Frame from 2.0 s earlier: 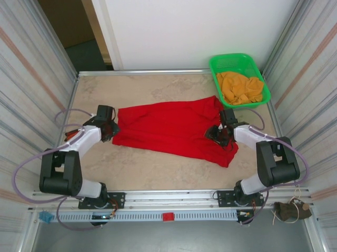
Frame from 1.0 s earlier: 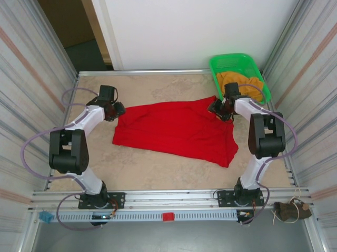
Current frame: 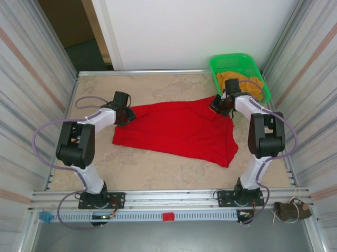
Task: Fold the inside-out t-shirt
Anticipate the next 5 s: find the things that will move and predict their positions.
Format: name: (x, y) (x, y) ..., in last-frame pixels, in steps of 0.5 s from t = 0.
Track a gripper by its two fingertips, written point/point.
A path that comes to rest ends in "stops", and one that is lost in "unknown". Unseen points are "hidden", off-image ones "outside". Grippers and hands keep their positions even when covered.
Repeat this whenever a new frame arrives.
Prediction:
red t-shirt: (181, 130) (181, 130) (181, 130) (181, 130) (181, 130) (181, 130) (181, 129) (180, 131) (179, 135) stops
robot's left gripper: (127, 121)/(132, 117) (127, 124)/(131, 119) (130, 123)/(130, 123) (125, 112)/(125, 112) (125, 111)/(125, 111) (124, 110)/(124, 110) (116, 106)/(116, 106) (114, 105)/(114, 105) (113, 109)/(113, 109) (117, 122)/(117, 122) (114, 112)/(121, 108)
robot's right gripper: (211, 108)/(211, 108) (211, 108)/(211, 108) (211, 108)/(211, 108) (212, 100)/(213, 100) (212, 107)/(218, 111) (212, 110)/(214, 111) (214, 98)/(214, 98) (219, 104)/(219, 104) (224, 127)/(224, 127) (219, 146)/(226, 150) (205, 136)/(211, 139)

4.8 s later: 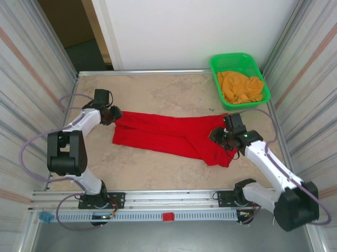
red t-shirt: (179, 137) (178, 134) (177, 132) (176, 131) (176, 133) (177, 134) (177, 134) (177, 134) (176, 134) (177, 132) (178, 130)
robot's left gripper: (113, 119)/(119, 115) (130, 119)/(136, 115) (116, 130)/(121, 125) (125, 121)/(131, 117) (119, 135)/(125, 130) (120, 117)/(126, 113) (132, 121)/(139, 118) (135, 122)/(141, 119) (129, 122)/(135, 119) (124, 131)/(131, 128) (136, 135)/(143, 132)
robot's right gripper: (212, 137)/(218, 140) (203, 138)/(209, 141) (203, 128)/(208, 131) (201, 139)/(207, 142) (205, 144)/(211, 147) (225, 120)/(234, 127) (222, 124)/(231, 131) (213, 123)/(223, 129) (215, 127)/(215, 127) (220, 119)/(220, 119) (209, 109)/(209, 109)

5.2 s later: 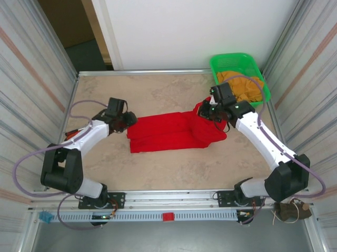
red t-shirt: (179, 129) (165, 132) (154, 135) (152, 134) (150, 133) (150, 133) (150, 133) (150, 134) (151, 134) stops
robot's left gripper: (128, 124)/(134, 120) (120, 119)/(126, 115) (118, 118)/(124, 113) (113, 116)/(118, 110) (130, 111)/(137, 107) (131, 112)/(138, 108) (137, 110)/(137, 110) (126, 111)/(133, 107) (127, 111)/(135, 106) (131, 112)/(139, 109) (129, 112)/(129, 112)
robot's right gripper: (200, 112)/(200, 112) (175, 112)/(175, 112) (143, 117)/(144, 117) (140, 115)/(153, 116) (155, 134)/(166, 134) (153, 133)/(160, 132) (146, 142)/(146, 142) (128, 163)/(135, 160) (176, 131)/(185, 132) (173, 140)/(181, 141) (180, 144)/(180, 144)

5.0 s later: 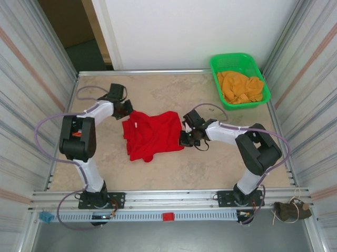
red t-shirt: (153, 134) (153, 134) (153, 134) (156, 137) (157, 138) (167, 144) (164, 131) (166, 130) stops
robot's left gripper: (129, 112)/(129, 112) (117, 113)/(124, 108) (129, 142)/(137, 138) (129, 148)/(129, 148) (127, 153)/(133, 147) (138, 151)/(144, 145) (140, 108)/(147, 105) (143, 127)/(150, 123) (148, 120)/(155, 118) (137, 108)/(145, 103) (134, 119)/(142, 112)
robot's right gripper: (180, 144)/(180, 144) (182, 145)/(182, 145) (182, 145)/(182, 145) (187, 144)/(187, 144) (189, 144)/(189, 144) (190, 162)/(195, 163) (193, 124)/(197, 125) (187, 140)/(188, 141) (192, 153)/(194, 154) (183, 100)/(195, 103) (177, 104)/(189, 105)

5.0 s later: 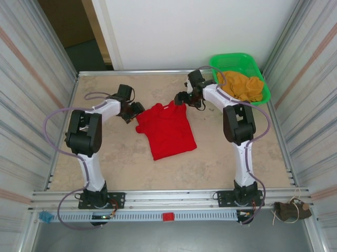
red t-shirt: (167, 129) (167, 129) (171, 112) (171, 102) (170, 107) (172, 119) (173, 125) (174, 125) (174, 125) (170, 124) (141, 114)
robot's left gripper: (134, 119)/(142, 112) (139, 117)/(145, 113) (146, 111)/(147, 110) (145, 72)/(145, 72) (154, 118)/(154, 118) (151, 110)/(151, 110) (143, 113)/(152, 111) (160, 114)/(165, 113) (150, 125)/(155, 123) (174, 119)/(180, 117) (134, 110)/(139, 107)
robot's right gripper: (177, 104)/(189, 105) (173, 111)/(177, 111) (185, 108)/(185, 108) (184, 72)/(184, 72) (189, 125)/(189, 125) (190, 116)/(190, 116) (192, 115)/(200, 118) (186, 118)/(186, 118) (187, 122)/(190, 124) (204, 99)/(213, 104) (215, 115)/(227, 122)

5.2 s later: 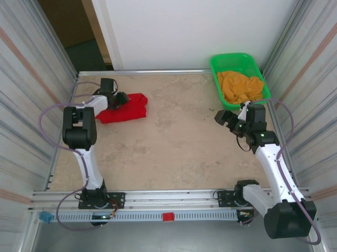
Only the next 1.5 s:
robot's left gripper: (121, 103)/(127, 100) (115, 92)/(131, 89) (94, 123)/(114, 120) (101, 118)/(119, 119)
robot's right gripper: (217, 116)/(229, 124) (233, 111)/(250, 120) (231, 119)/(249, 123) (226, 117)/(244, 120)

